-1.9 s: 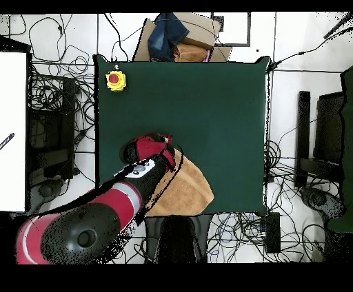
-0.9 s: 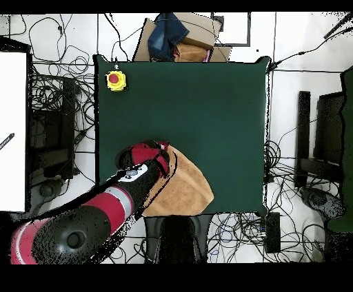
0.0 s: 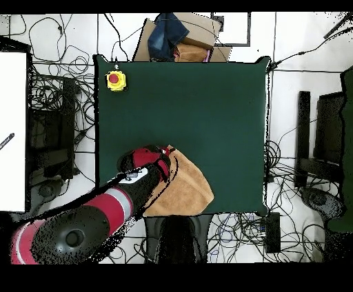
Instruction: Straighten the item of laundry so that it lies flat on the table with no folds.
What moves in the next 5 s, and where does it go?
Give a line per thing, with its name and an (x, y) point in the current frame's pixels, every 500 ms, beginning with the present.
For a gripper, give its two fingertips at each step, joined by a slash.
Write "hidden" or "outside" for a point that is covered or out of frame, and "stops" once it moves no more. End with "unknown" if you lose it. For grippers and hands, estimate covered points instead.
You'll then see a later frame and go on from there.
gripper: (164, 147)/(172, 148) (164, 149)/(171, 150) (164, 149)/(172, 150) (164, 149)/(172, 149) (166, 147)/(172, 148) (170, 147)/(170, 147) (170, 147)/(170, 147) (170, 146)/(170, 146) (170, 145)/(170, 145) (171, 144)/(171, 144) (172, 143)/(172, 143)

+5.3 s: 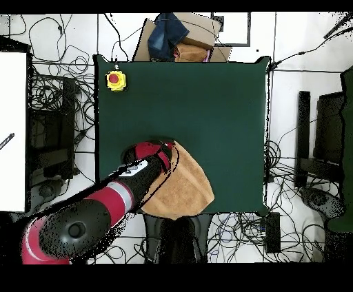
gripper: (172, 142)/(172, 142) (172, 142)/(172, 142) (173, 141)/(173, 141) (173, 140)/(173, 140) (173, 139)/(173, 139) (171, 132)/(171, 132) (167, 113)/(167, 113) (162, 112)/(162, 112) (170, 138)/(170, 138) (175, 146)/(175, 146) (166, 142)/(166, 142)

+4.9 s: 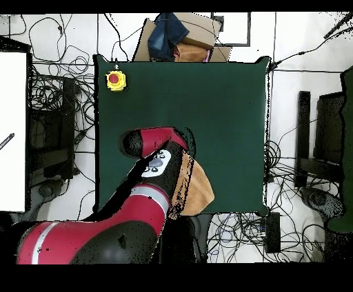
gripper: (169, 142)/(169, 142) (162, 145)/(162, 145) (164, 154)/(164, 154) (164, 160)/(164, 160) (158, 162)/(159, 162) (153, 162)/(162, 162) (151, 162)/(160, 162) (147, 167)/(155, 166) (146, 167)/(154, 168) (158, 168)/(165, 170) (161, 171)/(168, 174)

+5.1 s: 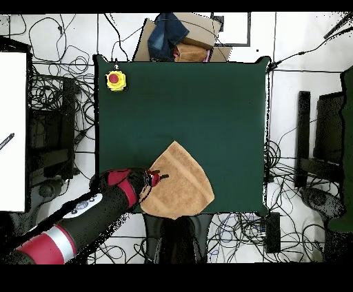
gripper: (160, 171)/(167, 174) (157, 169)/(164, 172) (157, 170)/(164, 173) (156, 169)/(162, 172) (151, 169)/(158, 172) (147, 170)/(154, 173) (147, 168)/(153, 172) (147, 168)/(153, 171) (148, 169)/(154, 172) (149, 168)/(155, 171) (151, 166)/(157, 170)

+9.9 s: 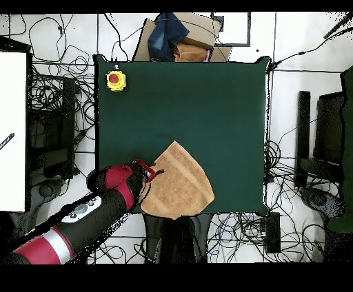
gripper: (156, 164)/(163, 169) (153, 165)/(160, 170) (150, 168)/(157, 173) (149, 175)/(156, 179) (150, 180)/(156, 184) (146, 184)/(153, 187) (146, 187)/(152, 190) (146, 184)/(152, 187) (146, 183)/(153, 187) (144, 183)/(151, 187) (144, 181)/(151, 184)

